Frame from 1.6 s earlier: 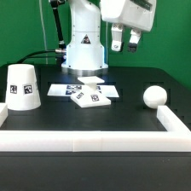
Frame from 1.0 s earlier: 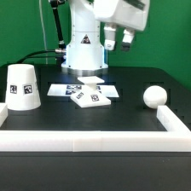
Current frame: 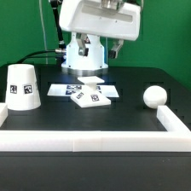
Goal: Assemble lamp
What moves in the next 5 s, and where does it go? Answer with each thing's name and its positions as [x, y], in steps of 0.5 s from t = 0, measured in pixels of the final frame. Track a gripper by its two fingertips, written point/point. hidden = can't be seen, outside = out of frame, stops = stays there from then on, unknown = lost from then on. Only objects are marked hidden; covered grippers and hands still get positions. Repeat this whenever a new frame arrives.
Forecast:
white lamp base: [91, 93] [91, 93] [91, 93] [91, 93] [90, 93] [92, 96] [96, 101] [102, 106] [114, 113] [126, 116] [138, 120]
gripper: [85, 56]/[109, 58] [79, 67]/[103, 67] [78, 69]/[102, 68] [78, 79]/[102, 76] [79, 84]/[102, 81] [81, 82]/[100, 80] [83, 85]/[102, 82] [95, 94]/[114, 91] [113, 101]/[132, 98] [114, 101]/[134, 98] [133, 106]/[156, 104]

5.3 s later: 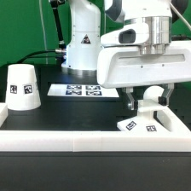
gripper: [136, 109]/[160, 106] [138, 110]/[162, 107] [130, 98]/[161, 95] [135, 82]/[163, 80] [137, 85]/[164, 82] [129, 86]/[159, 85] [135, 86]/[164, 86] [133, 88]/[162, 88] [137, 82]/[165, 83] [136, 83]/[164, 84] [139, 86]/[167, 89]

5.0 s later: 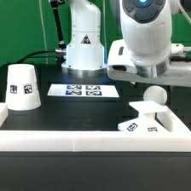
white light bulb: [155, 97] [155, 97] [155, 97] [153, 97] [145, 88] [133, 76] [130, 76] [131, 72] [127, 74] [124, 74] [134, 68]
gripper: [139, 86]/[167, 89] [144, 90]/[171, 92] [143, 96]/[169, 99] [144, 97]/[166, 100] [134, 94]/[156, 95] [122, 72]/[147, 69] [118, 80]/[143, 77] [117, 75]/[144, 71] [111, 74]/[140, 72] [108, 72]/[137, 71] [118, 63]/[146, 63]

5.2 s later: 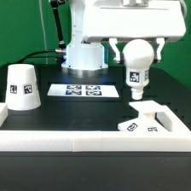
white lamp base: [147, 124] [147, 124] [147, 124] [146, 124] [144, 123] [143, 122] stops
white light bulb: [138, 66] [145, 67] [153, 69] [157, 71] [148, 75] [148, 81] stops
gripper: [126, 62]/[155, 61] [130, 64]/[159, 63] [144, 63]/[171, 63] [145, 67]/[171, 67] [135, 71]/[161, 71] [136, 77]/[161, 77] [134, 77]/[159, 78] [131, 77]/[161, 78] [128, 65]/[160, 66] [129, 71]/[160, 71] [133, 74]/[162, 71]

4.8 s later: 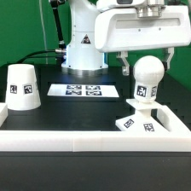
white lamp base: [143, 121] [143, 121] [145, 122] [147, 122] [150, 123] stops
white light bulb: [147, 82] [147, 82] [147, 82] [147, 82] [149, 81] [149, 81] [152, 80] [153, 84] stops
gripper: [131, 74]/[161, 71] [133, 76]/[162, 72] [135, 77]/[158, 73] [133, 76]/[160, 73] [132, 75]/[163, 73] [134, 75]/[163, 74] [141, 73]/[161, 74] [148, 72]/[159, 78] [142, 73]/[168, 76] [137, 75]/[171, 74] [135, 79]/[170, 74]

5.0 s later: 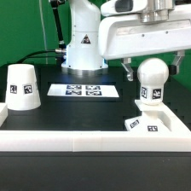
gripper: [135, 79]/[170, 74] [137, 81]/[164, 74] [149, 82]/[157, 75] [153, 81]/[154, 75] [152, 81]/[153, 76] [144, 80]/[161, 77] [139, 80]/[165, 78] [136, 79]/[166, 78] [138, 77]/[167, 79] [143, 76]/[168, 80] [145, 75]/[168, 81]

